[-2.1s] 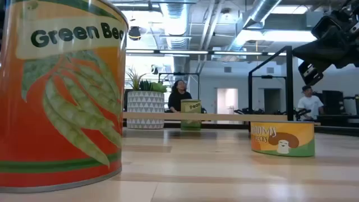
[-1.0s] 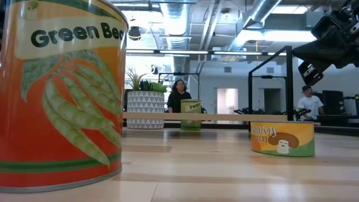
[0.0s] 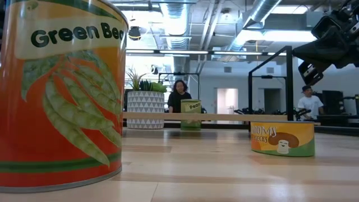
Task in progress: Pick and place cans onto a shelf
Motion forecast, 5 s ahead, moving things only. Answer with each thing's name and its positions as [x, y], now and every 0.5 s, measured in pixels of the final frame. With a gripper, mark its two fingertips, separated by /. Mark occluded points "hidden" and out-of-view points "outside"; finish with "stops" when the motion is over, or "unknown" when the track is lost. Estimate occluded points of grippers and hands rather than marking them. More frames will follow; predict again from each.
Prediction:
robot's left gripper: [87, 37]/[81, 31] [96, 37]/[94, 31] [95, 48]/[96, 41] [89, 42]/[91, 36] [87, 38]/[89, 32] [88, 41]/[91, 36] [90, 42]/[92, 36] [90, 45]/[93, 39] stops
robot's right gripper: [294, 53]/[292, 56] [294, 53]/[292, 56] [278, 37]/[277, 40] [296, 4]/[296, 7] outside [218, 10]/[219, 10] [196, 61]/[197, 61] [185, 86]/[185, 87] [180, 91]/[181, 92] [177, 90]/[182, 93] [178, 93]/[185, 96]

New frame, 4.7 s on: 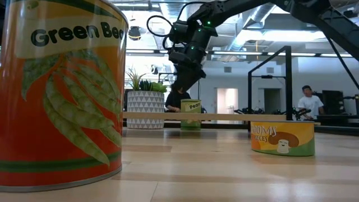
green pears can: [191, 115] [191, 115] [190, 115] [190, 115] [190, 115] [196, 94] [167, 63] [149, 66] [149, 84] [152, 92] [151, 93]
robot's right gripper: [176, 91]/[182, 93] [179, 94]/[185, 96] [178, 93]/[184, 95] [179, 102]/[184, 104] [186, 105]/[187, 105] [192, 82]/[193, 82] [170, 40]/[170, 40] [150, 46]/[150, 46] [149, 70]/[149, 70] [147, 71]/[147, 71] [144, 69]/[146, 71]

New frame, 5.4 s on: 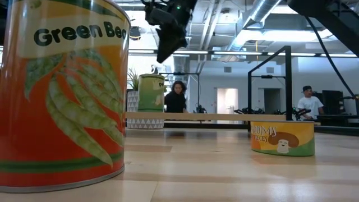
green pears can: [151, 93] [145, 93] [138, 93] [133, 93] [130, 93] stops
robot's left gripper: [90, 47]/[92, 42] [90, 48]/[92, 43] [90, 48]/[92, 43] [90, 48]/[92, 43] [90, 48]/[92, 43] [95, 25]/[95, 17] [73, 8]/outside outside outside outside outside
robot's right gripper: [159, 62]/[160, 63] [172, 86]/[173, 87] [155, 84]/[156, 84] [143, 78]/[144, 79] [145, 74]/[147, 75] [201, 13]/[202, 16] outside outside outside outside outside

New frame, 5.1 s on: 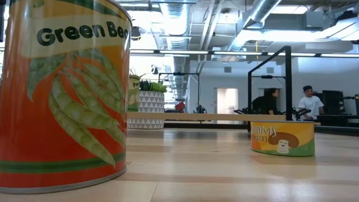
blue tomatoes can: hidden hidden hidden [153, 41] [149, 68] [146, 80] [145, 86] [144, 87] [144, 87] [144, 87] [126, 87]
robot's left gripper: outside outside outside [134, 26]/[134, 26] [137, 51]/[137, 51] [149, 53]/[149, 53] [149, 60]/[149, 60] [149, 62]/[149, 61] [182, 45]/[182, 41] [184, 69]/[183, 67] [153, 75]/[152, 74]

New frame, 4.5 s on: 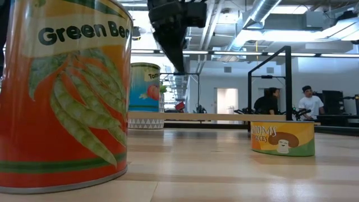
blue tomatoes can: [144, 87] [126, 87] hidden hidden hidden hidden hidden hidden hidden hidden hidden
robot's left gripper: [184, 69]/[183, 67] [153, 75]/[152, 74] [138, 75]/[136, 74] [148, 55]/[147, 55] outside outside [29, 14]/[24, 10] [26, 27]/[20, 24] stops
robot's right gripper: outside outside outside outside outside outside outside outside/[96, 11] [90, 5]/[101, 22] [107, 14]/[115, 30] [107, 15]/[113, 31]

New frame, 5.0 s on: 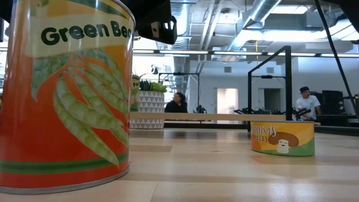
orange green beans can: [67, 94] [67, 94] [67, 94] [67, 94] [64, 94] [61, 86] [110, 40] [153, 48] [159, 80] [157, 88] [155, 90]
robot's left gripper: [28, 26]/[22, 23] [30, 26]/[24, 23] [32, 26]/[26, 23] [34, 25]/[28, 23] [35, 25]/[30, 23] [36, 25]/[31, 23] [38, 25]/[33, 23] [42, 24]/[37, 22] stops
robot's right gripper: [107, 15]/[113, 31] [106, 16]/[113, 31] [107, 16]/[113, 31] [105, 13]/[114, 37] [103, 23]/[113, 52] [109, 42]/[112, 48] [137, 1]/[137, 1] [170, 25]/[170, 25] [169, 70]/[169, 70] [163, 72]/[163, 72] [161, 74]/[163, 75]

